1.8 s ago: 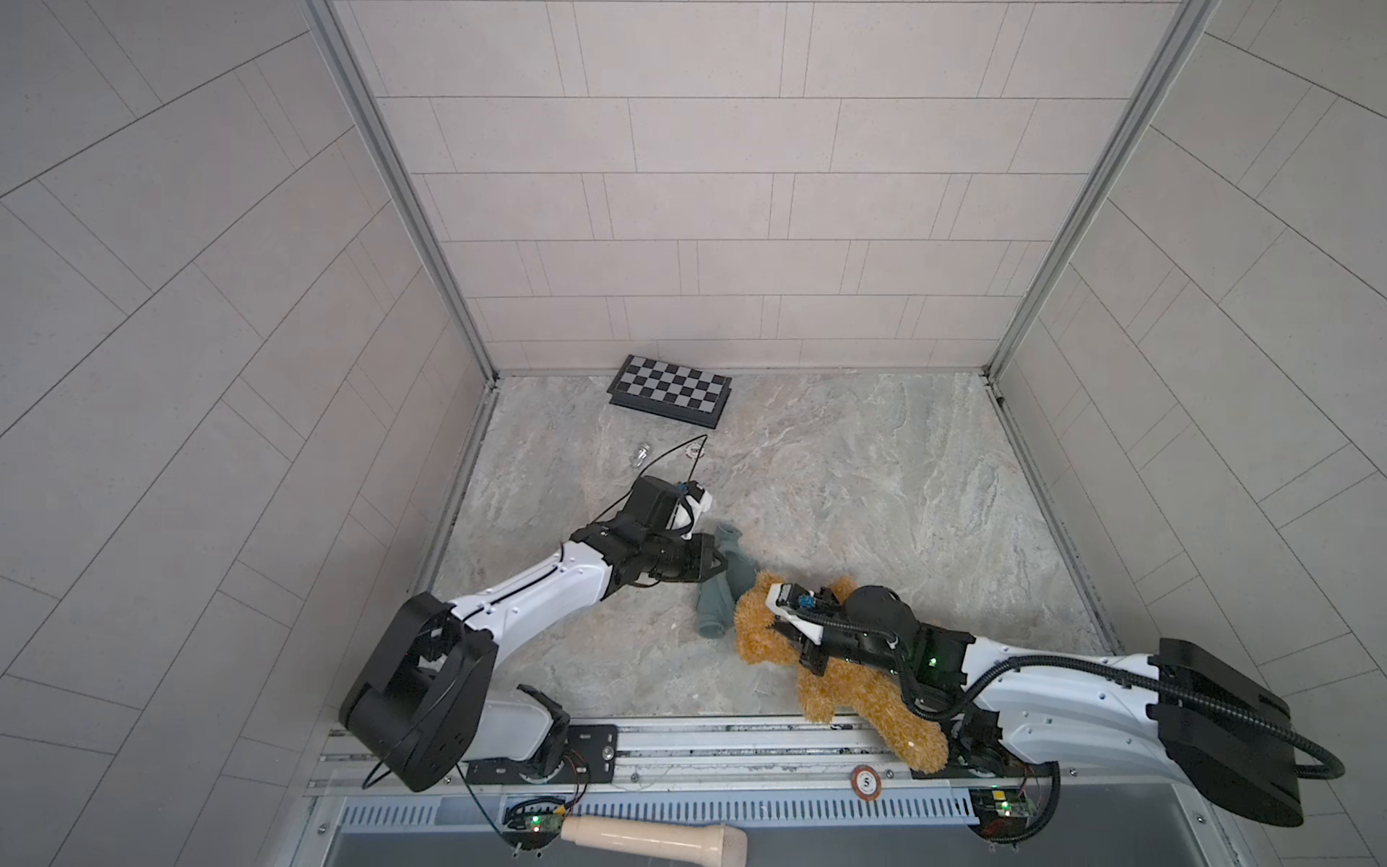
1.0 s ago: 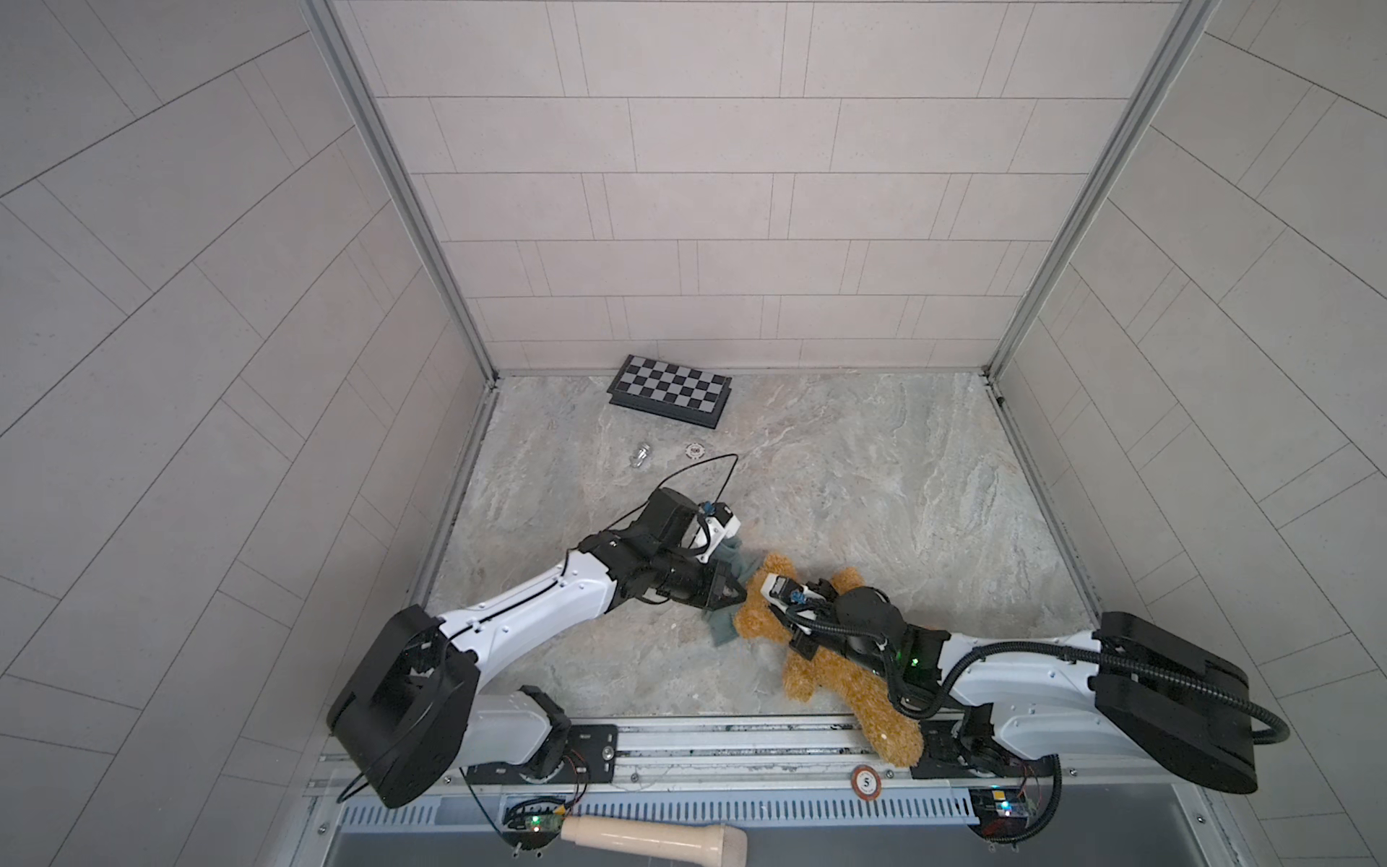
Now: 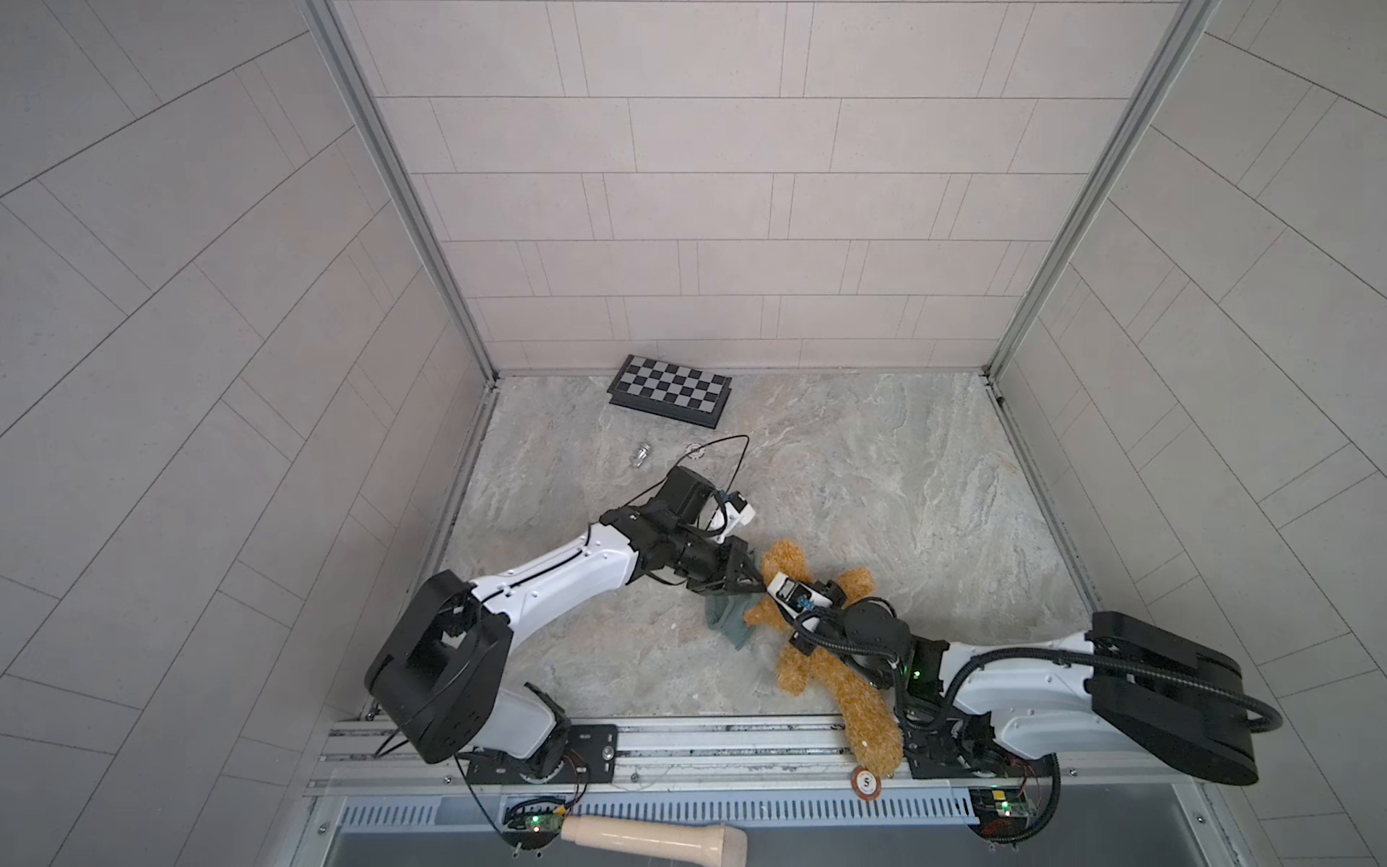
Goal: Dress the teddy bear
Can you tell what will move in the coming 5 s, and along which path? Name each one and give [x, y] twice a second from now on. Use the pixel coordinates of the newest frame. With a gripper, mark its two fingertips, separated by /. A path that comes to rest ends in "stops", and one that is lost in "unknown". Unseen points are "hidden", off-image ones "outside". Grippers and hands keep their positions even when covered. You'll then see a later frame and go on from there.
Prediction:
gray-green doll garment: [735, 594] [735, 586] [736, 583] [739, 582] [742, 581] [749, 579] [758, 576] [758, 577] [753, 580] [747, 579] [740, 576]
left gripper: [763, 590]/[763, 581] [746, 576]/[746, 569] [747, 580]/[748, 574] [760, 597]/[763, 590] [771, 610]/[775, 603] [778, 610]/[782, 603] [785, 608]/[788, 601] [783, 607]/[785, 600] [779, 603]/[781, 597] [778, 584]/[780, 577] [773, 563]/[775, 556]
right gripper: [767, 598]/[772, 590] [766, 611]/[770, 602] [765, 617]/[770, 608] [765, 619]/[771, 610] [767, 620]/[773, 611] [775, 614]/[782, 605] [784, 603]/[791, 594] [784, 601]/[791, 592] [780, 605]/[787, 596] [781, 618]/[787, 608] [778, 634]/[782, 621]

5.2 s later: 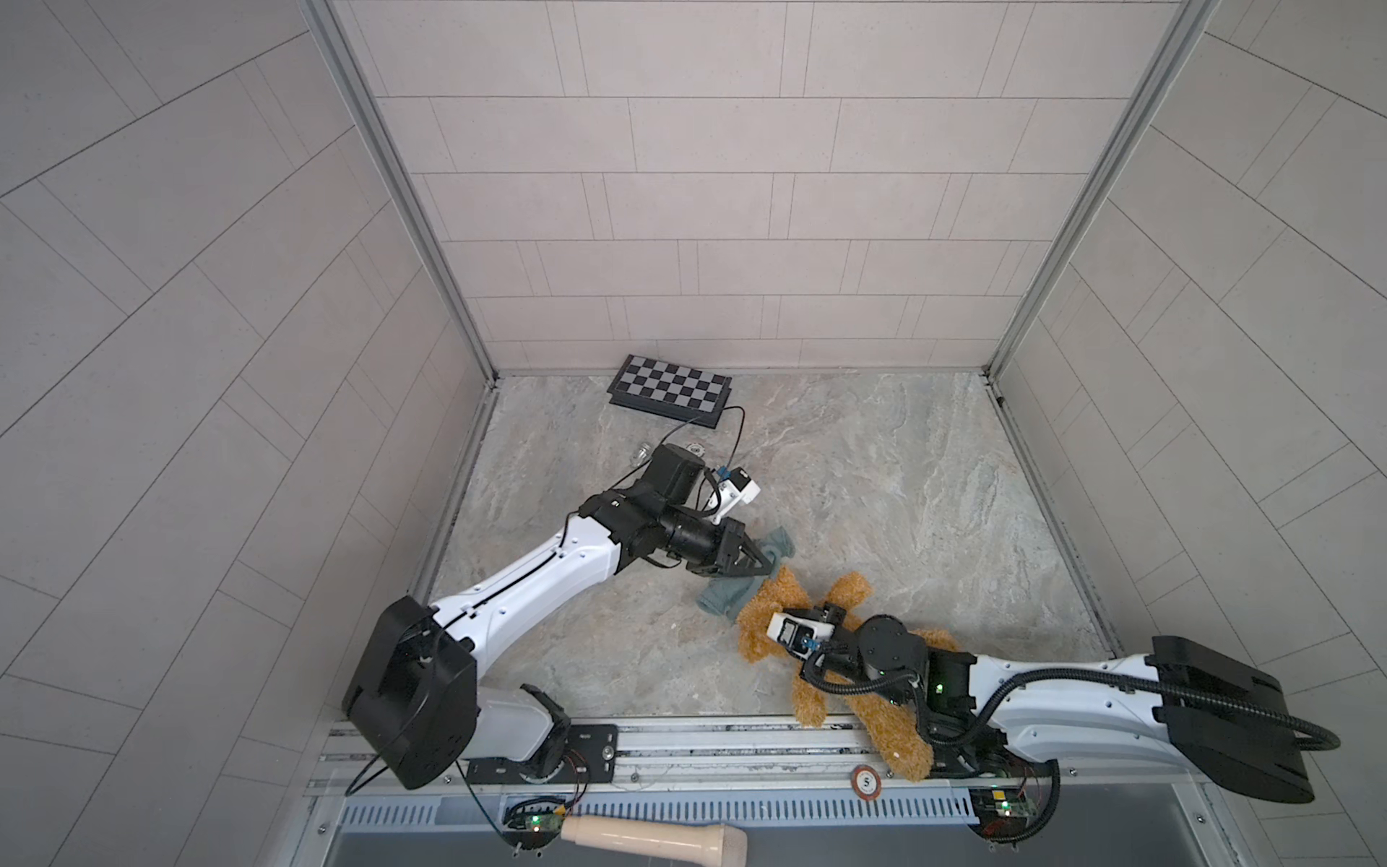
gray-green doll garment: [743, 574] [748, 570] [750, 568] [750, 558] [750, 548] [752, 539] [752, 538] [754, 546] [755, 554] [762, 551] [767, 545]
left gripper: [772, 570]/[774, 564] [772, 594]/[774, 587] [767, 596]/[769, 590] [762, 599]/[765, 592] [756, 603]/[761, 594] [754, 597]/[759, 588] [756, 598]/[762, 589] [765, 598]/[770, 589] [773, 597]/[779, 588] [772, 600]/[779, 591] [788, 600]/[794, 590]
right gripper: [769, 631]/[774, 620] [763, 616]/[769, 607] [763, 613]/[769, 605] [763, 609]/[769, 600] [763, 605]/[769, 596] [763, 592]/[769, 583] [765, 586]/[771, 577] [769, 587]/[777, 576] [780, 587]/[794, 570] [798, 563]/[825, 545] [810, 539]/[834, 518]

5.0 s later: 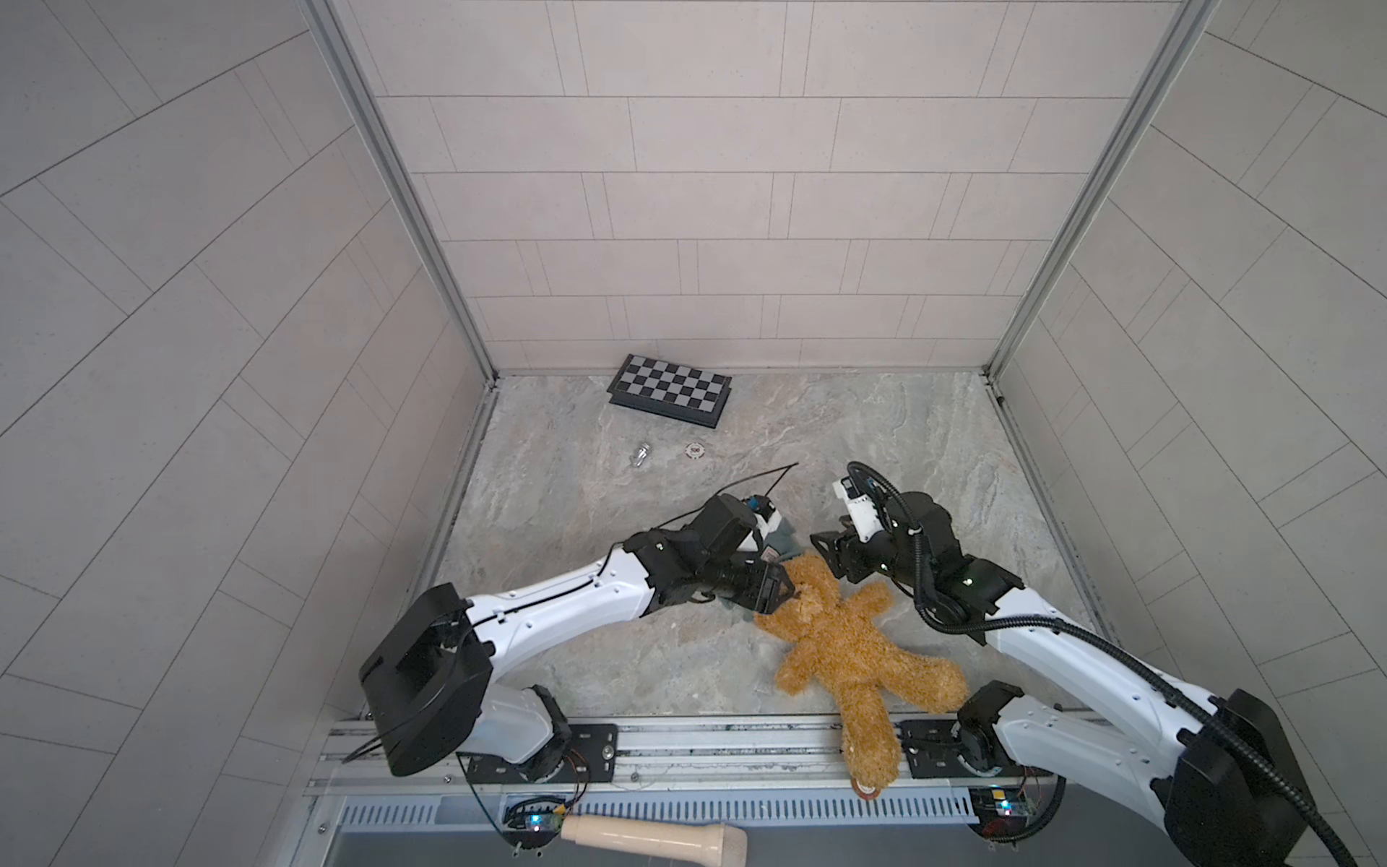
brown teddy bear: [852, 657] [850, 657] [852, 652] [813, 644] [819, 649] [822, 650] [824, 649] [825, 648] [820, 651] stops
gray-green doll garment: [767, 544] [748, 581] [746, 581] [732, 570] [742, 559] [744, 556] [742, 558] [740, 561] [730, 568] [721, 586] [713, 594]
left gripper: [789, 600]/[795, 590] [780, 559]/[789, 551] [776, 572]/[784, 566] [769, 568]/[778, 561] [756, 560]/[763, 553] [753, 560]/[760, 554] [754, 565]/[761, 559] [756, 571]/[762, 564] [750, 564]/[757, 557] [762, 573]/[768, 567] [753, 578]/[760, 572]
right gripper: [811, 538]/[834, 516] [824, 574]/[856, 555] [808, 605]/[830, 579] [784, 596]/[802, 570] [801, 594]/[815, 565] [806, 592]/[820, 563] [805, 590]/[820, 561] [804, 588]/[821, 560] [794, 596]/[811, 567] [779, 608]/[794, 580] [772, 614]/[784, 586]

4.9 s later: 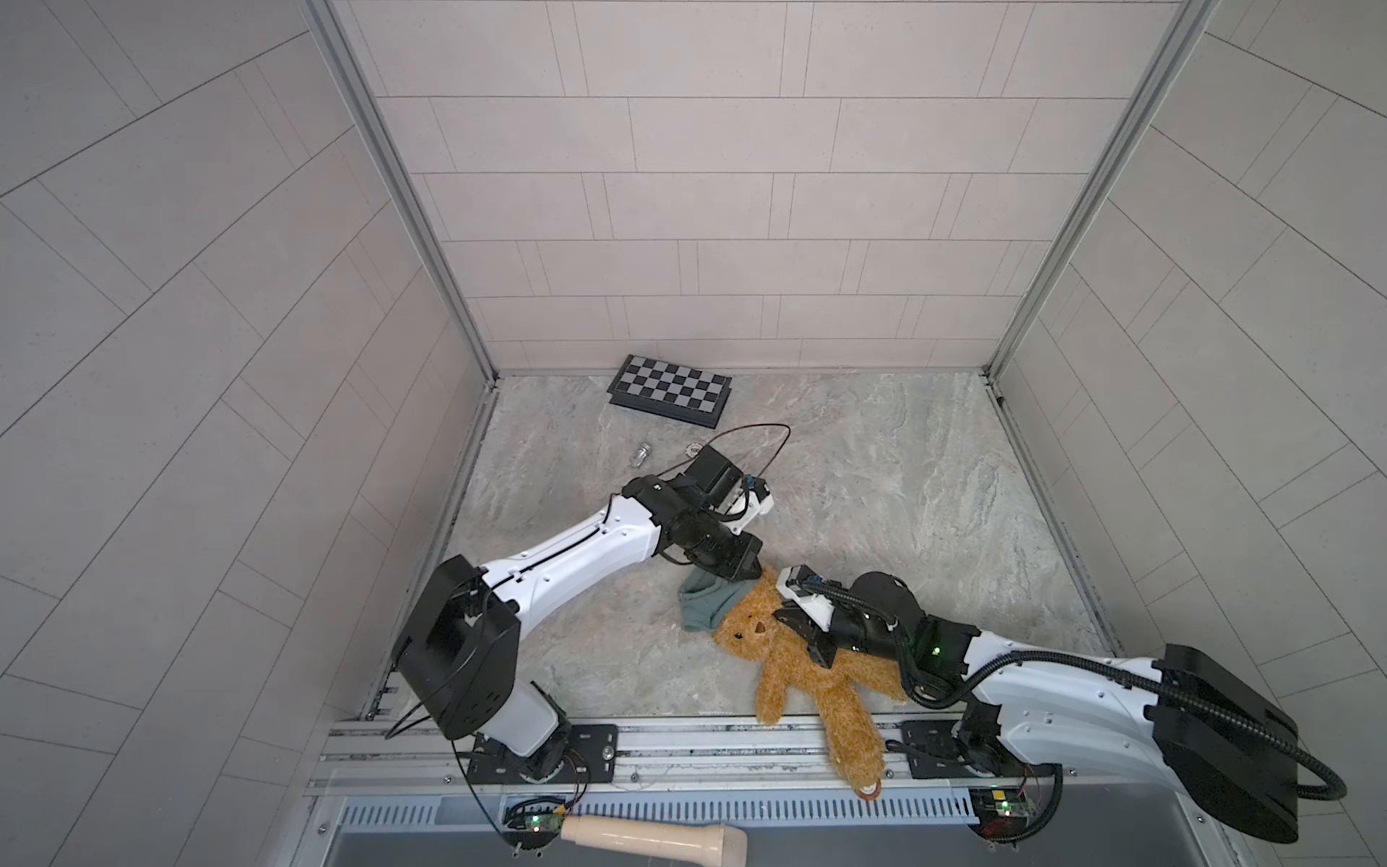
brown teddy bear: [815, 659] [817, 661] [810, 653] [808, 646] [807, 644] [806, 644] [805, 648] [800, 646] [801, 644] [782, 646] [778, 652]
gray-green doll garment: [713, 594] [711, 598] [713, 600] [720, 587] [726, 572] [725, 565] [719, 572] [713, 572] [711, 572] [716, 556] [761, 518]
left gripper: [754, 579]/[761, 572] [748, 577]/[754, 570] [749, 602]/[756, 596] [759, 594]/[765, 587] [774, 580]/[779, 573] [781, 567]/[786, 560] [771, 573]/[778, 564] [768, 575]/[777, 566] [759, 576]/[767, 567] [748, 570]/[756, 561] [762, 553]/[768, 545]
right gripper: [772, 613]/[784, 585] [772, 618]/[782, 590] [768, 604]/[781, 578] [774, 594]/[789, 568] [778, 586]/[800, 565] [781, 583]/[804, 564] [773, 585]/[791, 563] [772, 580]/[789, 558] [775, 572]/[792, 548] [800, 557]/[823, 530] [844, 526]/[867, 502]

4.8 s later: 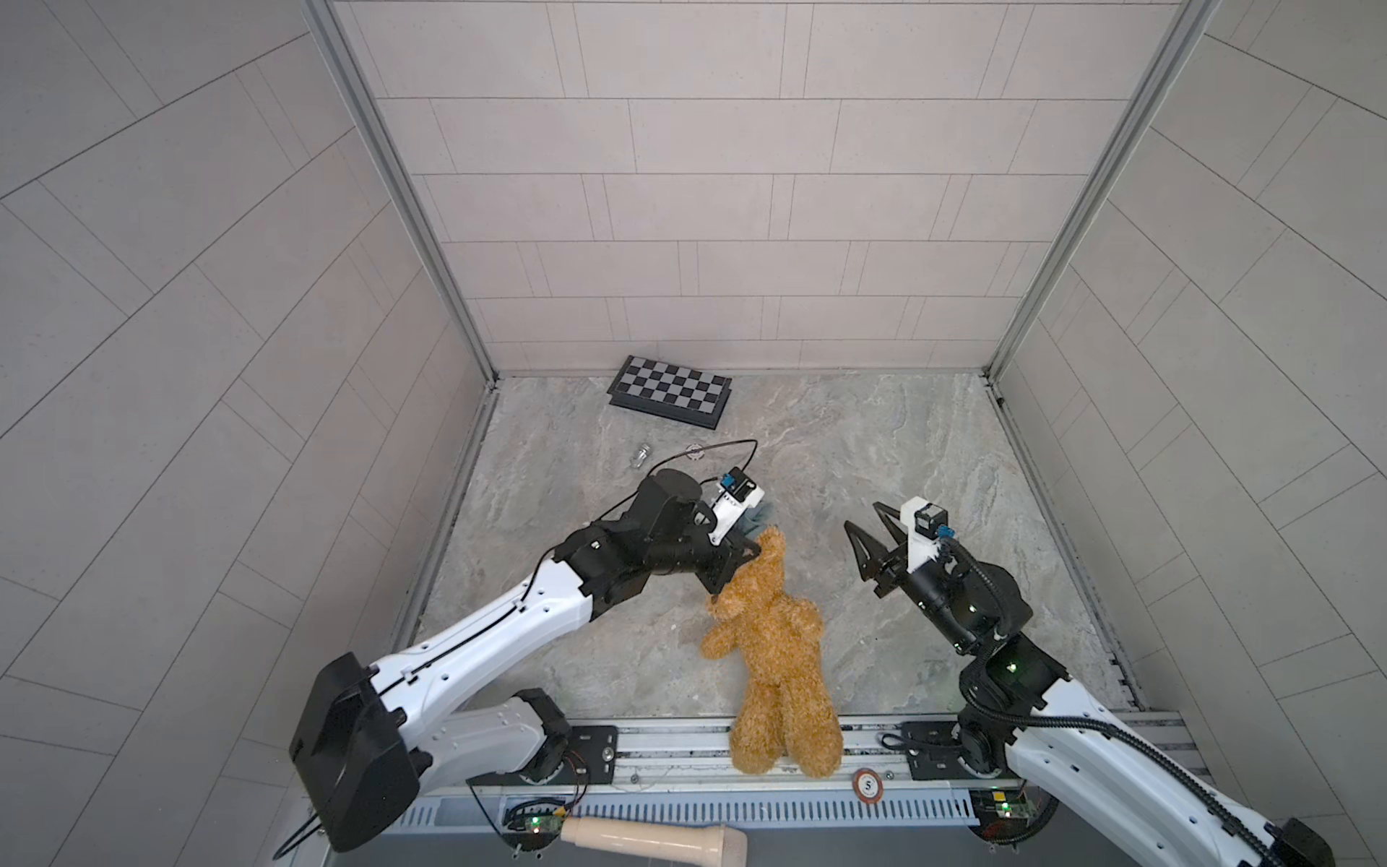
brown teddy bear: [776, 655] [780, 649] [783, 645] [772, 651] [761, 657] [760, 624] [767, 592] [770, 601] [759, 622] stops
gray-green doll garment: [750, 527] [778, 505] [801, 486] [797, 493] [792, 499] [779, 488] [768, 478] [768, 489] [764, 508] [765, 507] [754, 502]
left gripper: [754, 557]/[761, 548] [775, 547]/[779, 539] [793, 538]/[795, 532] [788, 544]/[790, 537] [784, 549]/[786, 543] [768, 524]/[770, 517] [759, 499]/[761, 490] [758, 507]/[762, 495] [748, 527]/[754, 512] [748, 535]/[754, 520] [740, 538]/[745, 523]
right gripper: [845, 522]/[873, 503] [842, 532]/[857, 502] [838, 540]/[842, 502] [829, 542]/[831, 509] [821, 544]/[820, 516] [815, 533]/[819, 517] [803, 525]/[812, 519] [784, 538]/[791, 532] [764, 552]/[773, 548] [765, 541]/[776, 536] [762, 540]/[780, 522]

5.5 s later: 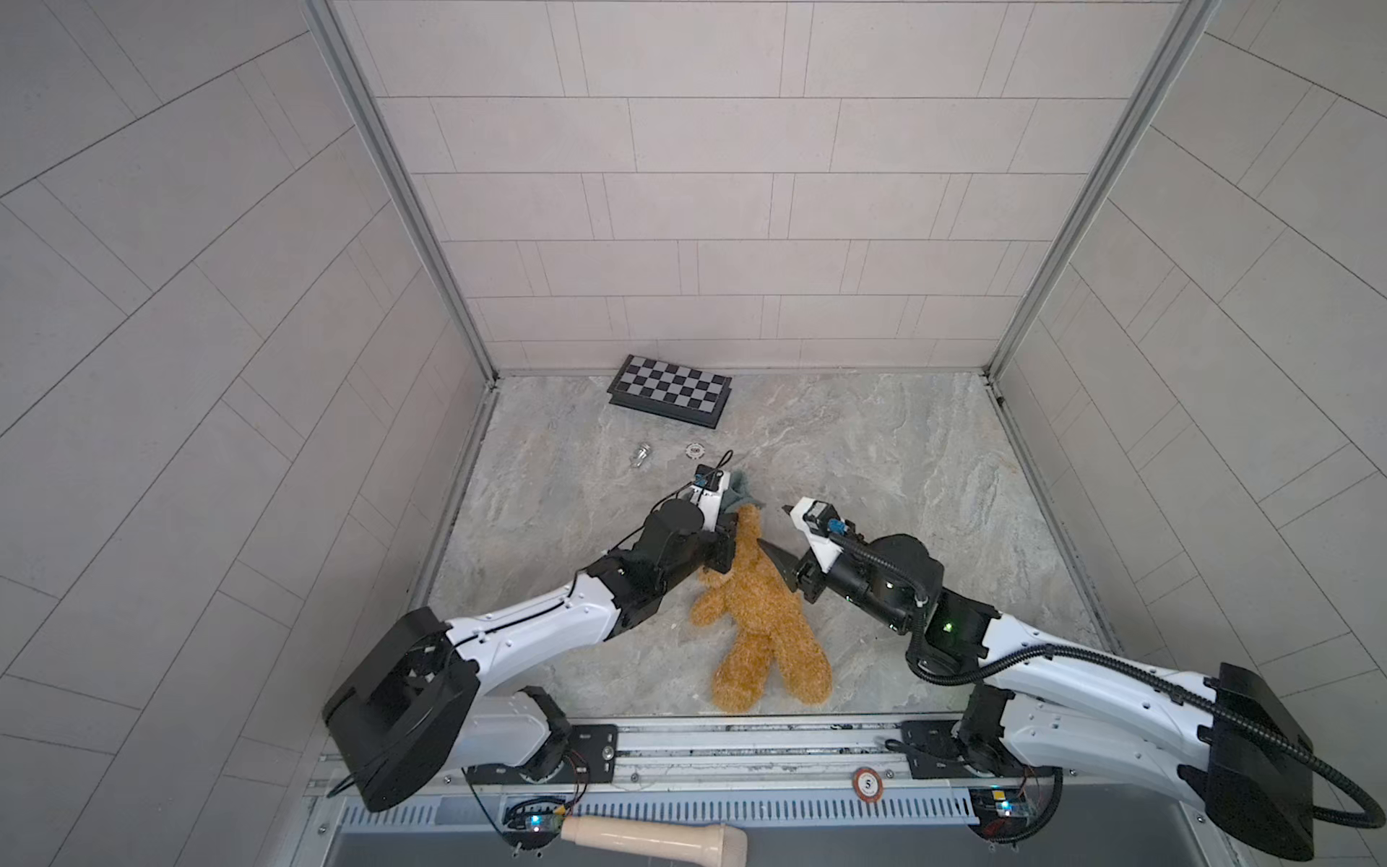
brown teddy bear: [761, 616] [767, 643] [771, 655] stops
gray-green doll garment: [741, 496] [737, 523] [731, 536] [725, 540] stops
left gripper: [730, 542]/[735, 527] [727, 564]/[732, 550] [726, 571]/[731, 559] [724, 571]/[731, 560] [697, 583]/[702, 572] [692, 586]/[697, 576] [693, 585]/[698, 574] [690, 581]/[695, 570] [693, 586]/[697, 575] stops
right gripper: [759, 540]/[784, 507] [738, 552]/[757, 521] [735, 553]/[746, 525] [742, 546]/[748, 522] [748, 544]/[753, 522] [750, 544]/[754, 522] [750, 544]/[754, 522] [750, 544]/[754, 522] [754, 545]/[763, 520] [753, 573]/[769, 541] [750, 603]/[769, 568]

